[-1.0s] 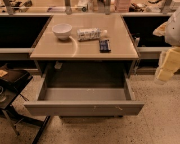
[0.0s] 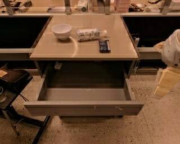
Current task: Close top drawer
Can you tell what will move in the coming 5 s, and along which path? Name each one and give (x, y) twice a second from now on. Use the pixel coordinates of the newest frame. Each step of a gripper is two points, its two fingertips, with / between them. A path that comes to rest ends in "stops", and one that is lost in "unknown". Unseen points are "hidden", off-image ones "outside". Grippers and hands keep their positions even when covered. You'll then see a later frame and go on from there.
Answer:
gray drawer: (85, 88) (85, 88) (85, 88) (85, 88) (85, 88) (85, 87) (85, 86) (85, 78) (85, 75) (85, 73) (85, 69)
robot gripper: (154, 48)/(156, 97) (153, 63)/(158, 109) (150, 70)/(156, 117) (140, 81)/(146, 127) (116, 102)/(125, 143) (112, 112)/(124, 143) (116, 110)/(125, 141) (120, 100)/(126, 132) (120, 96)/(125, 128) (114, 89)/(120, 116) (112, 82)/(117, 107)

